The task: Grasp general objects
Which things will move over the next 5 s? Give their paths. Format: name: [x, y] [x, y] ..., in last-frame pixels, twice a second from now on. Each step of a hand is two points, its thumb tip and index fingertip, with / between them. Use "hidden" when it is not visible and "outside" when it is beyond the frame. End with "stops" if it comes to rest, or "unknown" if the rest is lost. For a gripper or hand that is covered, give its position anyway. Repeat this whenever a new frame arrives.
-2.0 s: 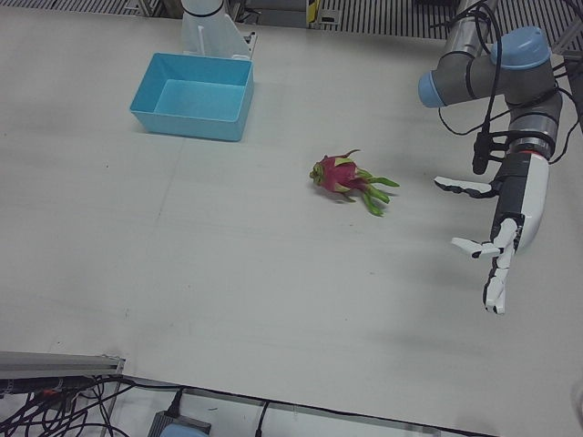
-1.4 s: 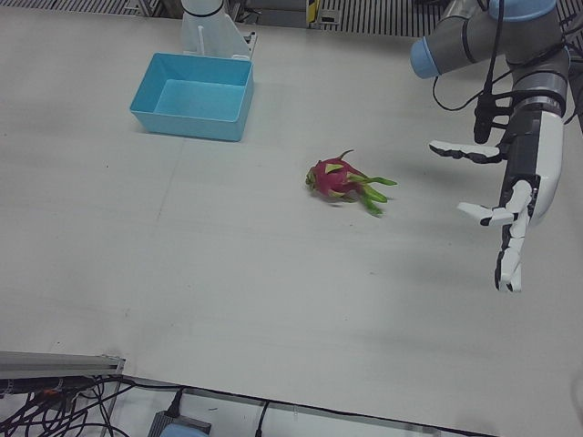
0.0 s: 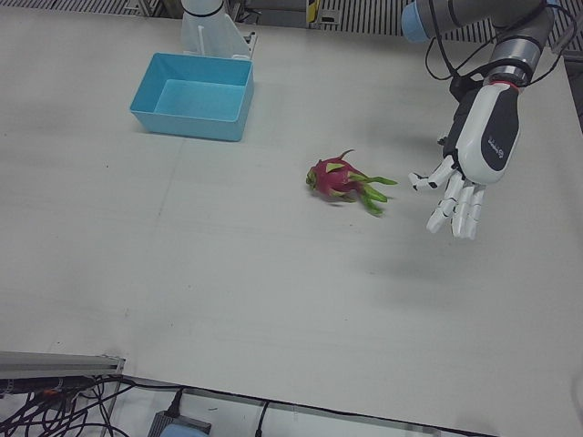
five-fingered robot hand: [440, 141]/[411, 177] [450, 145]/[419, 183] [460, 148]/[427, 188] [469, 152]/[433, 193] [469, 156]/[435, 193] [450, 159]/[417, 196] [431, 161]/[399, 198] [394, 167]/[364, 202] [365, 169]/[338, 204] [347, 168]/[324, 203] [330, 167]/[309, 202]

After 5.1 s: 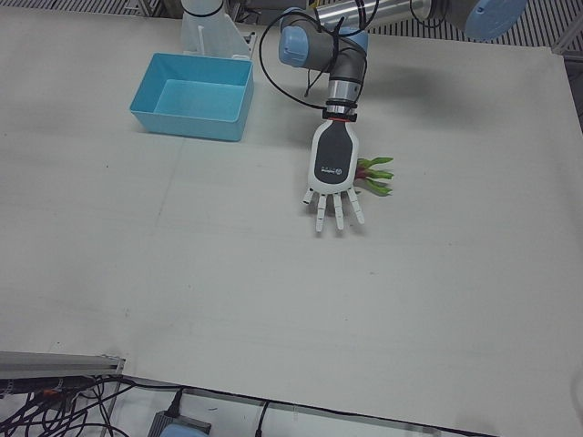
pink dragon fruit: [343, 174] [343, 172] [343, 171] [343, 169] [341, 165] [340, 162] [321, 153] [300, 143] [251, 117] [203, 91] [198, 70]
five-fingered robot hand: [326, 167]/[306, 202] [324, 164]/[305, 200] [324, 164]/[307, 199] [324, 164]/[308, 198] [323, 163]/[310, 192] [321, 163]/[311, 187] [303, 155]/[292, 179] [281, 144]/[269, 169] [230, 111]/[212, 125] [179, 78]/[156, 81] [173, 59]/[148, 59]

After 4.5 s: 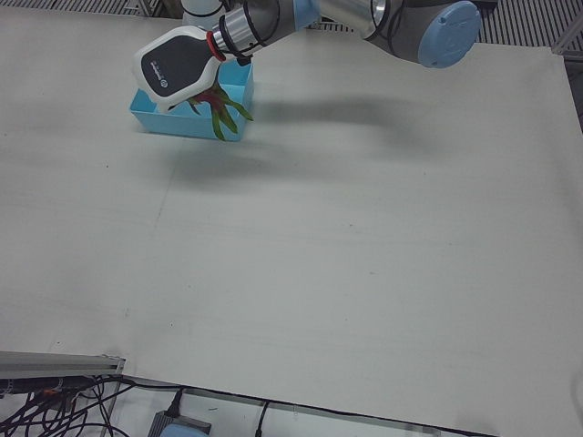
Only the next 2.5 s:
pink dragon fruit: [200, 90] [198, 69] [195, 49] [200, 72] [205, 94] [205, 94]
five-fingered robot hand: [177, 76]/[153, 78] [172, 58]/[148, 58] [168, 39]/[143, 38] [173, 44]/[142, 43] [189, 105]/[168, 111] [204, 172]/[201, 188]

